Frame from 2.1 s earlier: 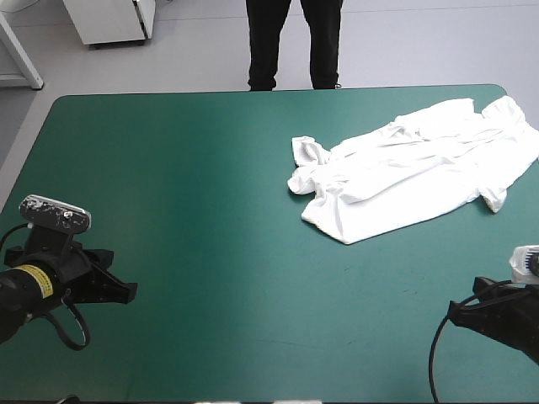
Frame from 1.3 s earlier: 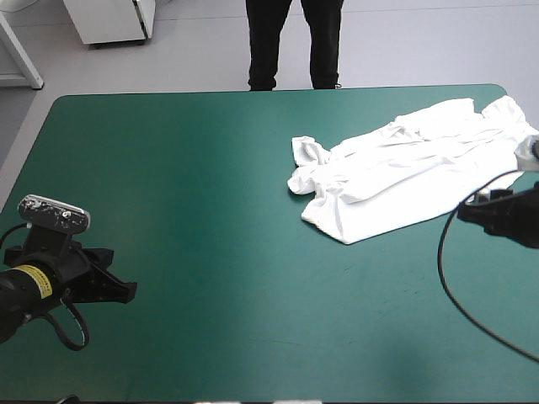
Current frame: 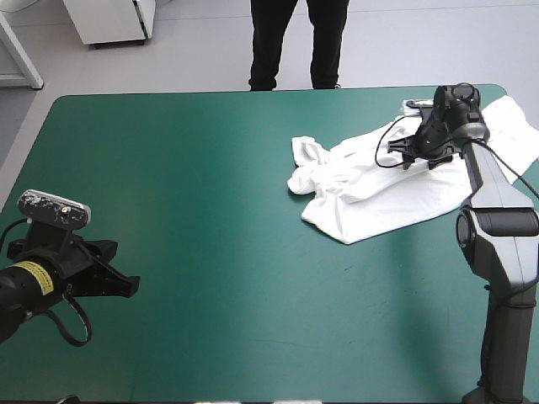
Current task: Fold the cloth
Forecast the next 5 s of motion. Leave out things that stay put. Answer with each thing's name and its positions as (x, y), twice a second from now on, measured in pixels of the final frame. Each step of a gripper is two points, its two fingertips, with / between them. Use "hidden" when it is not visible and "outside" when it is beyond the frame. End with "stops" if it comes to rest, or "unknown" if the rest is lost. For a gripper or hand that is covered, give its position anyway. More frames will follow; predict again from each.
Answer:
white T-shirt: (416, 169) (392, 178) (368, 186) (342, 208) (312, 253) (291, 283) stops
left gripper: (98, 251)/(115, 248) (96, 250)/(113, 248) (95, 250)/(112, 247) (94, 249)/(111, 247) (94, 250)/(111, 248) (94, 249)/(111, 247) (110, 261)/(129, 253) (149, 285)/(172, 263) (190, 255)/(212, 244) (200, 256)/(220, 247) (210, 259)/(221, 255)
right gripper: (406, 167)/(432, 167) (371, 181)/(389, 182) (337, 196)/(347, 197) (303, 226)/(308, 227) (272, 281)/(277, 283) (241, 300)/(266, 284) (286, 258)/(320, 245) (376, 224)/(393, 241) (396, 240)/(414, 262) (402, 237)/(420, 261) (408, 232)/(429, 257)

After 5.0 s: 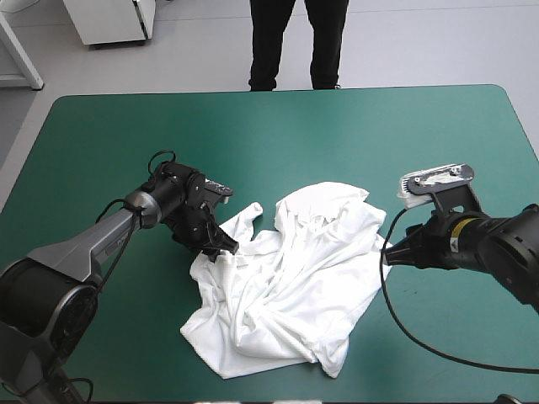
white T-shirt: (291, 283) (291, 283) (291, 283) (291, 283) (289, 279) (286, 274) (299, 226) (291, 182) (294, 197) (319, 234) (320, 244)
left gripper: (211, 259)/(221, 256) (212, 258)/(217, 257) (212, 258)/(216, 257) (212, 258)/(216, 256) (210, 237)/(214, 235) (208, 215)/(212, 214) (188, 152)/(192, 149) (101, 55)/(108, 54) (100, 45)/(107, 43) (198, 126)/(203, 123) (224, 161)/(229, 160)
right gripper: (408, 232)/(430, 257) (416, 244)/(441, 249) (387, 239)/(422, 239) (379, 252)/(404, 252) (388, 245)/(405, 245) (397, 237)/(405, 238) (429, 190)/(434, 192) (494, 104)/(497, 106) (508, 80)/(511, 83) (453, 138)/(458, 140) (432, 171)/(437, 172)

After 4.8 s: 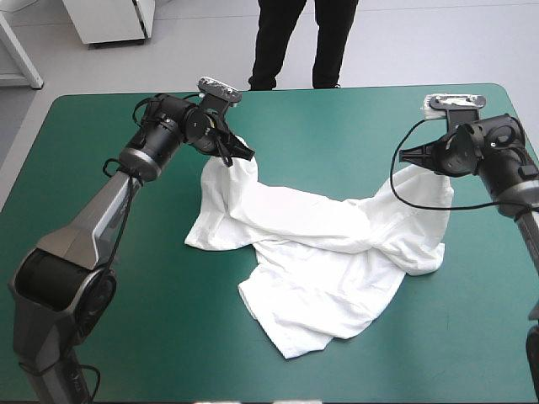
left gripper: (224, 156)/(228, 154) (225, 168)/(229, 166) (215, 166)/(238, 158) (217, 162)/(240, 152) (237, 229)/(262, 217) (257, 297)/(284, 281) (265, 359)/(294, 346) (272, 364)/(304, 359) (285, 362)/(299, 361) (291, 361)/(296, 361) (291, 360)/(296, 360)
right gripper: (433, 168)/(438, 170) (430, 173)/(435, 175) (420, 172)/(455, 176) (431, 167)/(465, 171) (447, 181)/(479, 188) (462, 195)/(492, 205) (467, 200)/(496, 210) (471, 203)/(498, 212) (471, 204)/(498, 214) (462, 206)/(487, 213) (449, 208)/(471, 213)

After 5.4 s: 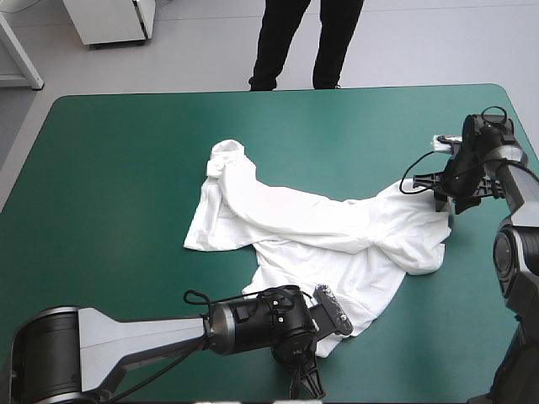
white T-shirt: (320, 244) (320, 245) (323, 228) (332, 200) (324, 157) (303, 139) (297, 167) (304, 176) (302, 185) (302, 193) (303, 199)
left gripper: (291, 359)/(296, 359) (291, 359)/(296, 359) (270, 292)/(275, 291) (238, 195)/(243, 193) (150, 79)/(156, 76) (68, 7)/(75, 4) (53, 1)/(61, 1) (156, 33)/(162, 30) (195, 84)/(199, 82) (203, 117)/(214, 112) (202, 128)/(221, 118)
right gripper: (439, 210)/(458, 212) (440, 214)/(447, 215) (450, 188)/(455, 190) (466, 146)/(472, 148) (506, 63)/(510, 64) (537, 0)/(537, 0) (537, 0)/(537, 0) (497, 22)/(503, 24) (437, 69)/(442, 70) (415, 101)/(431, 104) (408, 117)/(436, 121)

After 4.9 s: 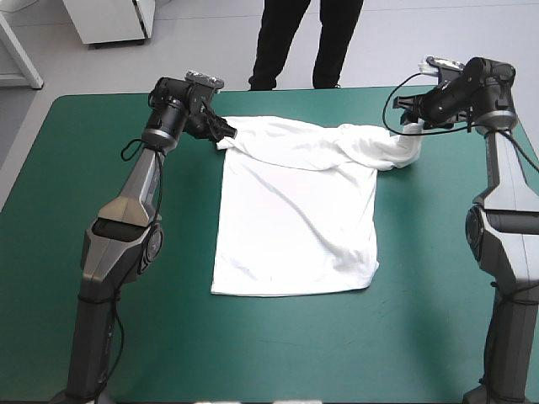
left gripper: (207, 139)/(224, 131) (192, 130)/(215, 115) (197, 201)/(220, 187) (208, 267)/(231, 255) (210, 285)/(232, 277) (215, 288)/(230, 283) (222, 289)/(227, 287) stops
right gripper: (403, 123)/(430, 128) (418, 117)/(449, 121) (426, 134)/(455, 138) (431, 130)/(461, 135) (432, 130)/(461, 134) (434, 130)/(459, 134) (423, 147)/(448, 149) (392, 186)/(420, 184) (367, 226)/(396, 222) (361, 258)/(387, 254) (366, 270)/(383, 269)

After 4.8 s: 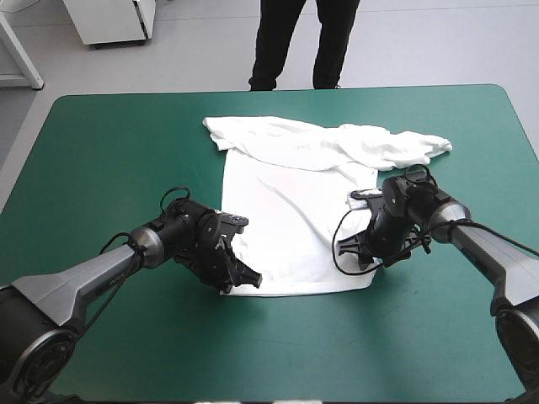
white T-shirt: (304, 199) (305, 194) (309, 172) (307, 143) (296, 138) (303, 169) (317, 199) (323, 222) (323, 232) stops
left gripper: (222, 289)/(227, 287) (222, 272)/(227, 271) (223, 191)/(228, 189) (196, 89)/(201, 87) (125, 6)/(132, 5) (107, 0)/(115, 0) (197, 40)/(203, 39) (251, 102)/(256, 101) (257, 138)/(261, 136) (250, 135)/(260, 128) (236, 118)/(253, 103)
right gripper: (363, 268)/(387, 265) (368, 259)/(380, 259) (367, 196)/(375, 197) (383, 99)/(389, 101) (444, 7)/(451, 8) (470, 0)/(478, 0) (413, 39)/(419, 40) (381, 92)/(386, 93) (378, 125)/(383, 126) (377, 125)/(392, 127) (377, 109)/(408, 113)

